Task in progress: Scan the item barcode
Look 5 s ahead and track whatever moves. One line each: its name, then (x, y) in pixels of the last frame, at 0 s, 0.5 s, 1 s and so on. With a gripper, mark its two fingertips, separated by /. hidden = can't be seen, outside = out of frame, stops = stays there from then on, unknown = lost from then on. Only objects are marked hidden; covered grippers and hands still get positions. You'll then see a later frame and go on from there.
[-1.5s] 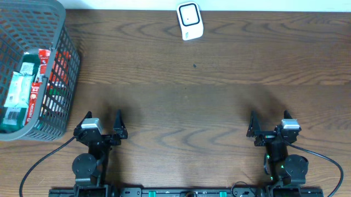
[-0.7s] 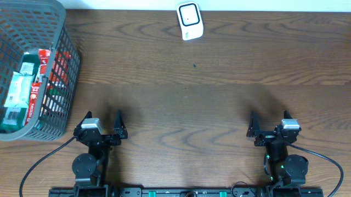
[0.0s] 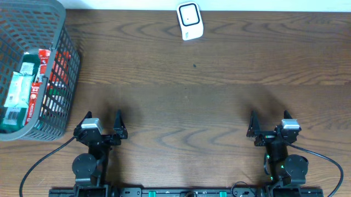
robot's left gripper: (91, 113)/(119, 111) (91, 113)/(119, 111) (91, 113)/(119, 111) (91, 113)/(119, 111) (91, 113)/(119, 111) (92, 115)/(119, 114) (90, 113)/(118, 112) (84, 112)/(113, 111) (84, 114)/(114, 111) (75, 110)/(109, 105) (80, 106)/(112, 99)

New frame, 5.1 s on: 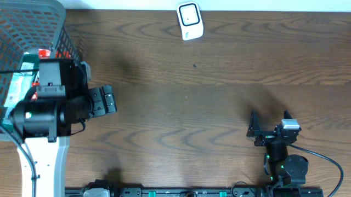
robot's left gripper: (83, 105)/(112, 99) (91, 94)/(95, 93) (2, 63)/(22, 48) outside/(15, 67) (14, 92)/(34, 78) (30, 92)/(51, 81) (28, 96)/(49, 84) (32, 104)/(50, 93) (33, 105)/(48, 96) (32, 109)/(45, 98) (30, 110)/(47, 96)

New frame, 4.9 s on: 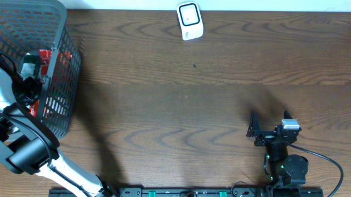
small orange and white box: hidden hidden hidden hidden hidden (34, 93) hidden (88, 83) (143, 95) (178, 95) (198, 93)
robot's left gripper: (30, 110)/(46, 97) (25, 107)/(44, 92) (32, 100)/(53, 87) (32, 103)/(53, 90) (41, 107)/(53, 99) (31, 95)/(38, 91) (2, 73)/(9, 67) (87, 82)/(95, 79) (141, 93)/(149, 92) (175, 93)/(183, 93) (200, 89)/(207, 89)

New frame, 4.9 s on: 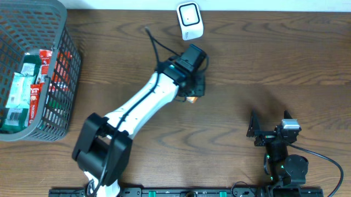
small orange and white box: (195, 92) (213, 95) stops
red Nescafe sachet: (33, 105) (33, 105) (33, 105) (33, 105) (33, 105) (33, 105) (33, 105) (34, 105) (37, 106) (41, 108) (43, 108)
robot's left gripper: (193, 90)/(200, 90) (211, 94)/(217, 94) (210, 95)/(220, 93) (198, 97)/(219, 97) (139, 57)/(167, 54) (19, 73)/(46, 51) outside/(19, 59) (0, 105)/(24, 79) (24, 109)/(50, 93) (36, 109)/(64, 98) (39, 102)/(65, 92)

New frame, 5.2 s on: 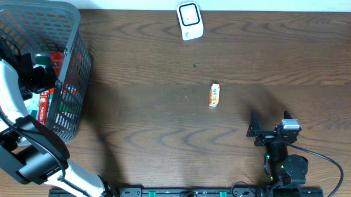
red Nescafe sachet: (43, 108) (43, 108) (44, 110) (47, 112) (47, 112) hidden hidden hidden (44, 116) (47, 115) (47, 115)
robot's left gripper: (32, 96)/(58, 85) (45, 99)/(69, 90) (54, 111)/(77, 103) (52, 113)/(76, 106) (58, 113)/(78, 104) (58, 121)/(77, 111) (56, 125)/(78, 111) (58, 125)/(74, 114) (46, 112)/(62, 101) (45, 118)/(67, 102) (52, 115)/(69, 103)

